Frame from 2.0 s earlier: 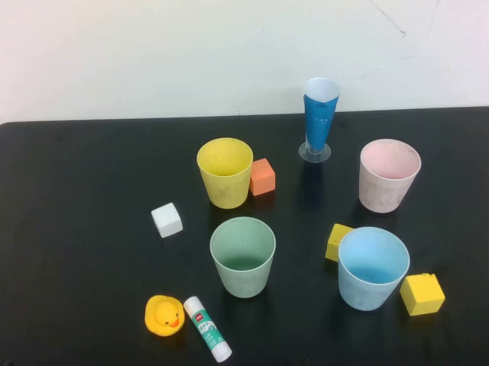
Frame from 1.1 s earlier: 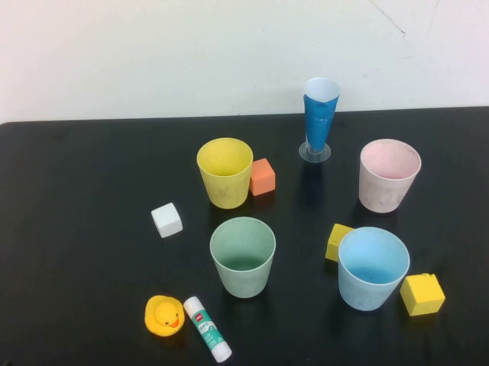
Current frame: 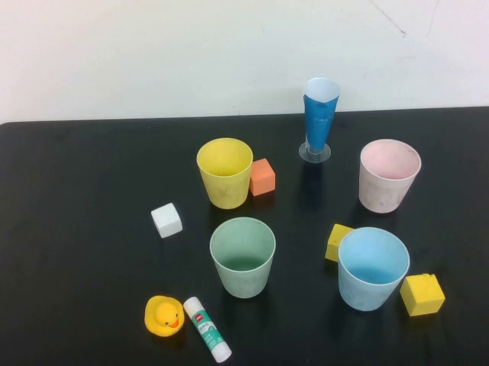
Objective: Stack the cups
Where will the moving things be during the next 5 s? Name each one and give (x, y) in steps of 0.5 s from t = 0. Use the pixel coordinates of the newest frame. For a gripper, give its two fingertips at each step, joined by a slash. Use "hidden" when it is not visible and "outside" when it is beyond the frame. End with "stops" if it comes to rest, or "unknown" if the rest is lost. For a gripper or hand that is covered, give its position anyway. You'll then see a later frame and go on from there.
yellow cup: (225, 172) (225, 172) (225, 172) (225, 172) (225, 172) (225, 172) (225, 172) (216, 134) (217, 137) (235, 202) (243, 228)
robot's left gripper: outside outside outside outside (42, 151)/(42, 151) (134, 128)/(164, 133) (190, 147)/(219, 160) (201, 164)/(203, 164) (218, 67)/(219, 67) (220, 188)/(222, 189) (229, 209)/(231, 210)

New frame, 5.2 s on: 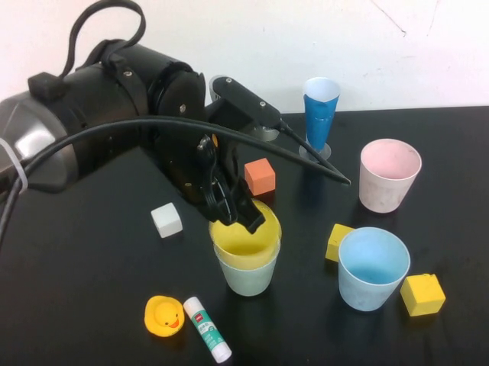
pink cup: (389, 175) (389, 175) (389, 175) (389, 176) (400, 173) (405, 189) (384, 238) (376, 257) (354, 246) (297, 220) (255, 216)
light blue cup: (372, 268) (372, 268) (372, 268) (372, 268) (372, 268) (372, 268) (372, 268) (372, 268) (350, 257) (293, 231) (253, 227)
robot's left gripper: (224, 205)/(233, 213) (201, 133)/(205, 136) (16, 98)/(16, 99) outside outside (32, 312)/(33, 312) (47, 299)/(47, 299) (45, 297)/(45, 298) (45, 303)/(45, 303) (59, 307)/(59, 307) (59, 307)/(59, 308)
robot's right gripper: outside outside (435, 163)/(443, 156) (398, 166)/(417, 156) (398, 140)/(399, 139) (401, 182)/(402, 180) (385, 203)/(387, 201) (376, 232)/(382, 218) (366, 222)/(367, 220) (264, 155)/(265, 151) (255, 194)/(256, 188)

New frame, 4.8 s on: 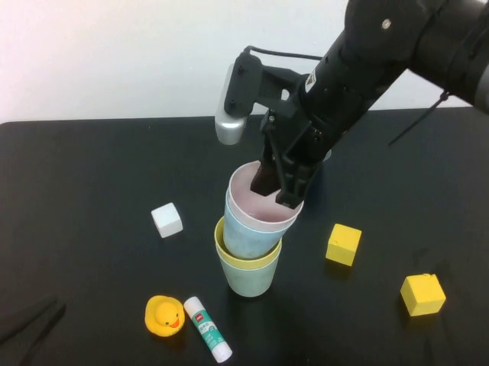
pink cup: (262, 204) (248, 228) stops
light blue cup: (258, 216) (248, 238) stops
robot's left gripper: (59, 307)/(59, 307) (61, 311)/(61, 311) (62, 303)/(62, 303) (61, 294)/(61, 294) (62, 295)/(62, 295) (62, 295)/(62, 295) outside outside outside stops
robot's right gripper: (257, 189)/(257, 186) (246, 163)/(250, 148) (393, 6)/(394, 4) outside (484, 346)/(484, 346) outside outside stops

